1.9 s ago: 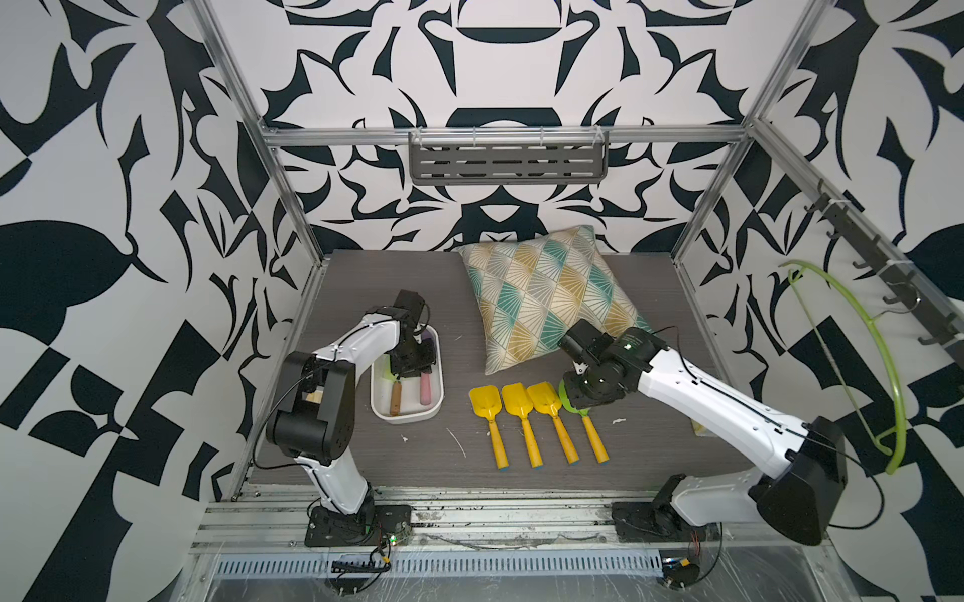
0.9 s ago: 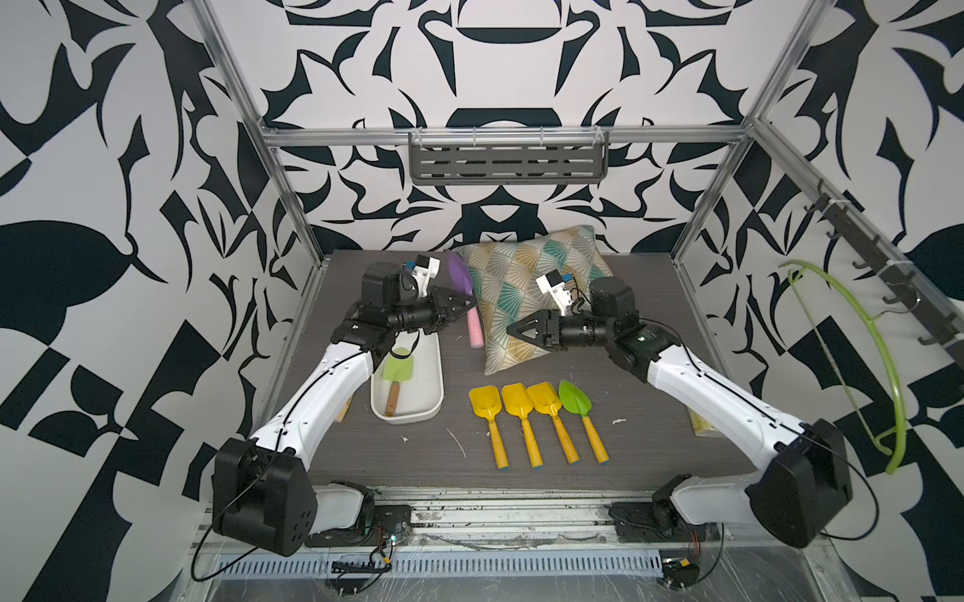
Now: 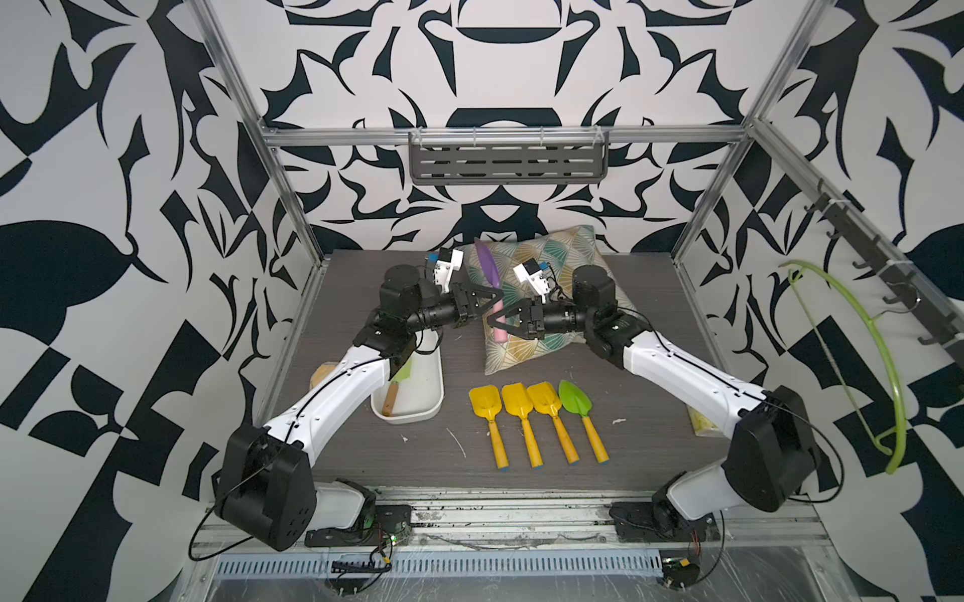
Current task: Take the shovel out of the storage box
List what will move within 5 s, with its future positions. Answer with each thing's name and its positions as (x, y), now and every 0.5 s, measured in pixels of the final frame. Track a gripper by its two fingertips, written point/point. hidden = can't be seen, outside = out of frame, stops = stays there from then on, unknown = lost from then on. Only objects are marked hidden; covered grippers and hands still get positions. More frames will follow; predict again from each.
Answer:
purple shovel with pink handle: (491, 289) (551, 350) (610, 411) (618, 409) (615, 408) (615, 411) stops
left gripper: (496, 301)/(499, 292) (481, 315)/(482, 304) (465, 328)/(465, 316) (464, 340)/(462, 328) (462, 349)/(459, 336) (462, 351)/(459, 337) (460, 353)/(458, 339) (457, 356)/(456, 341) (435, 362)/(442, 350) (408, 372)/(426, 363) (389, 382)/(413, 376)
right gripper: (490, 315)/(494, 325) (552, 375)/(561, 379) (615, 436)/(628, 432) (622, 430)/(637, 426) (616, 429)/(630, 424) (615, 432)/(630, 427) (612, 432)/(628, 428) (609, 432)/(626, 429) (607, 436)/(630, 433) (608, 439)/(635, 434) (612, 438)/(639, 433)

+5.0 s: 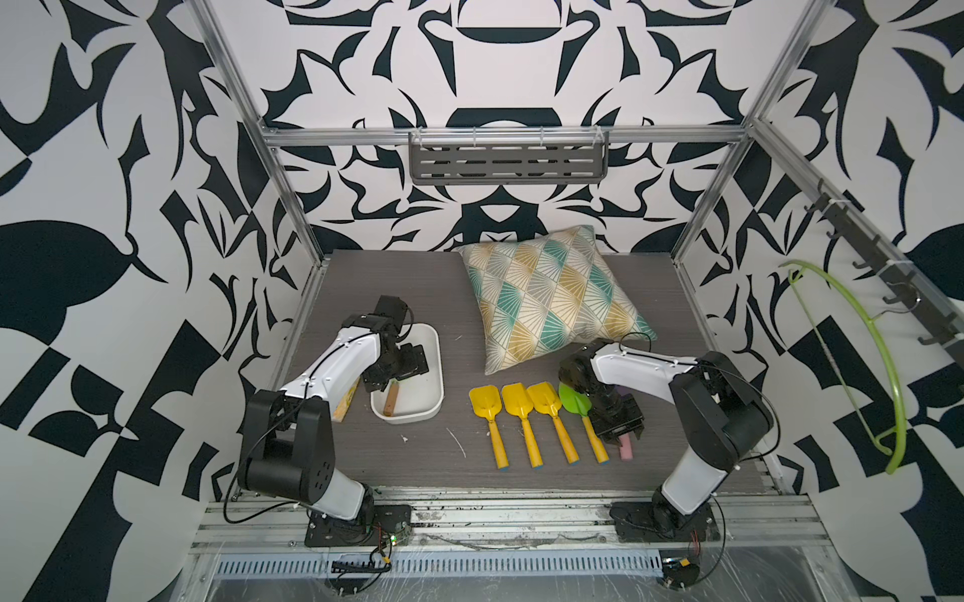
light green shovel with wooden handle: (396, 384) (397, 384) (400, 383) (406, 362) (426, 324) (466, 300) (480, 296) (510, 310) (616, 371) (642, 399) (648, 401)
left gripper: (389, 382)/(413, 376) (389, 385)/(410, 381) (393, 386)/(409, 384) (402, 370)/(413, 367) (425, 336)/(433, 330) (471, 311)/(474, 302) (485, 306)/(487, 295) (488, 306)/(490, 294) (484, 311)/(484, 299) stops
right gripper: (612, 438)/(639, 433) (587, 411)/(608, 411) (570, 393)/(586, 396) (558, 377)/(570, 385) (531, 344)/(538, 356) (495, 311)/(500, 320) (487, 311)/(492, 320) (513, 334)/(519, 340) (623, 403)/(636, 399) (645, 426)/(660, 423) (647, 422)/(662, 419)

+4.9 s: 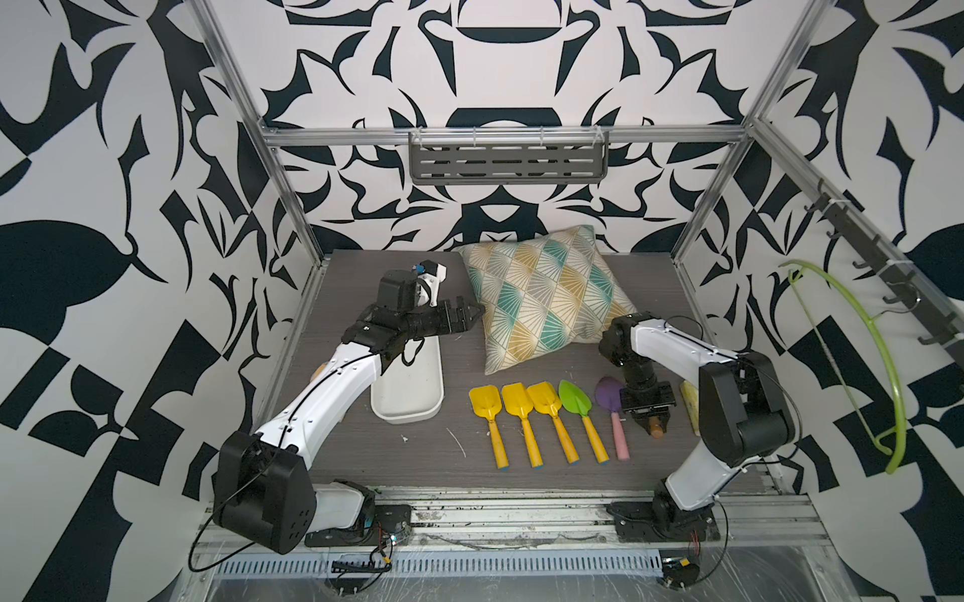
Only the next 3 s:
light green shovel with wooden handle: (648, 400) (648, 405) (649, 412) (650, 419) stops
left gripper: (482, 316)/(482, 306) (477, 318)/(477, 306) (476, 316)/(476, 303) (475, 313)/(475, 301) (443, 302)/(444, 288) (418, 327)/(419, 310) (404, 349)/(405, 330)
right gripper: (648, 421)/(663, 418) (646, 426)/(661, 421) (641, 431)/(661, 427) (635, 437)/(660, 432) (624, 371)/(634, 382) (606, 343)/(608, 360) (602, 350)/(603, 366)

